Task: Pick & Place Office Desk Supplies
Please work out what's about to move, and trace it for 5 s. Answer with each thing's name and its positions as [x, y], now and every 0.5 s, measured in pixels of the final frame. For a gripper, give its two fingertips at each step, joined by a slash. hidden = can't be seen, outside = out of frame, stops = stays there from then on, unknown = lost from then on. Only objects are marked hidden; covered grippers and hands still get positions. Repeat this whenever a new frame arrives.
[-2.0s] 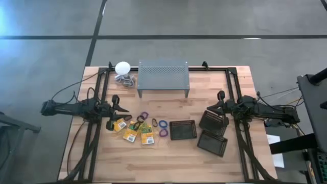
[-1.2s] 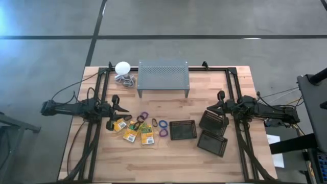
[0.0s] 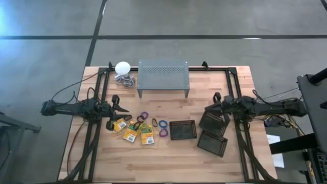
black plastic basket: [183, 130] [183, 130] [183, 130] [183, 130] [174, 123] [174, 86] [176, 74] [177, 68] stops
robot's right gripper: [204, 109]/[204, 109] [188, 116]/[188, 115] [184, 123]/[183, 116] [182, 125]/[182, 123] [176, 118]/[176, 118] [177, 79]/[177, 79] [185, 68]/[185, 68] [185, 68]/[185, 68] [184, 65]/[187, 66] [181, 60]/[185, 57] [187, 108]/[189, 102]

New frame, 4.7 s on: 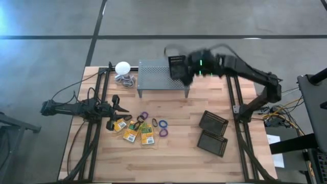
black plastic basket: [212, 143] [212, 143] [212, 143] [212, 143] [212, 143] [212, 143] [188, 118] [165, 93] [147, 73] [151, 68] [155, 63]
robot's right gripper: [181, 73]/[185, 69] [196, 125]/[198, 119] [202, 145]/[203, 140] [201, 153]/[203, 146] [200, 154]/[201, 147] [198, 149]/[199, 146] [184, 154]/[184, 154] [149, 114]/[149, 114] [139, 77]/[139, 77] [144, 74]/[144, 74] [147, 73]/[147, 73]

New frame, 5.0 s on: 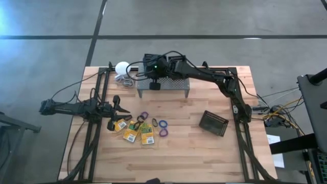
black plastic basket: [214, 123] [214, 123] [214, 123] [214, 123] [214, 123] [214, 123] [214, 123] [214, 123] [214, 123] [208, 124] [181, 126]
robot's right gripper: [147, 73]/[147, 73] [148, 73]/[148, 70] [146, 72]/[147, 68] [152, 82]/[152, 79] [151, 75]/[151, 73] [150, 75]/[151, 73] [171, 103]/[171, 102] [206, 129]/[208, 123] [209, 136]/[211, 129] [208, 133]/[209, 131] [180, 132]/[180, 132]

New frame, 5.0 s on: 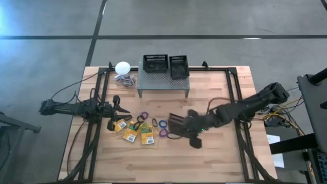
black plastic basket: [181, 126] [146, 100] [151, 83] [154, 80] stops
robot's right gripper: [180, 132]/[180, 132] [149, 108]/[149, 107] [151, 92]/[151, 92] [154, 88]/[154, 88] [154, 87]/[154, 86] [153, 86]/[153, 81] [151, 98]/[151, 93] [162, 121]/[163, 119] [161, 129]/[162, 125] [160, 128]/[161, 124] [162, 126]/[163, 123]

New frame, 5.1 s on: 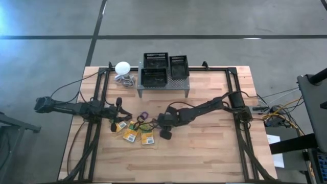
blue hair tie: hidden hidden [172, 77] [174, 64] [174, 65] [175, 65] hidden [176, 69] stops
robot's left gripper: [133, 115]/[132, 119] [133, 116]/[132, 119] [133, 116]/[132, 119] [133, 113]/[133, 116] [133, 112]/[133, 115] [132, 108]/[132, 111] [137, 115]/[137, 118] [143, 124]/[142, 128] [149, 127]/[149, 133] [153, 122]/[153, 128] [152, 122]/[152, 126]
robot's right gripper: [163, 125]/[163, 123] [164, 123]/[164, 122] [171, 79]/[171, 79] [174, 65]/[174, 65] [174, 68]/[174, 68] [173, 66]/[176, 63] [173, 92]/[174, 88] [175, 127]/[175, 125] [175, 126]/[175, 124] stops

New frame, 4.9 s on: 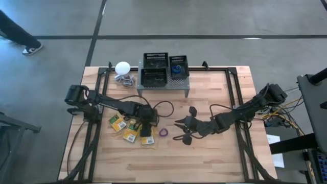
black hair tie: hidden hidden hidden [160, 105] hidden hidden [155, 53] [156, 57] [157, 62] stops
robot's left gripper: [152, 122]/[152, 126] [156, 123]/[155, 127] [158, 124]/[158, 125] [161, 104]/[161, 104] [156, 76]/[157, 76] [157, 63]/[157, 63] [156, 62]/[156, 62] [154, 60]/[157, 62] [149, 57]/[151, 61] [146, 95]/[146, 100] [139, 121]/[139, 125]
robot's right gripper: [174, 124]/[175, 122] [174, 123]/[175, 121] [174, 123]/[175, 121] [174, 121]/[175, 120] [173, 118]/[174, 117] stops

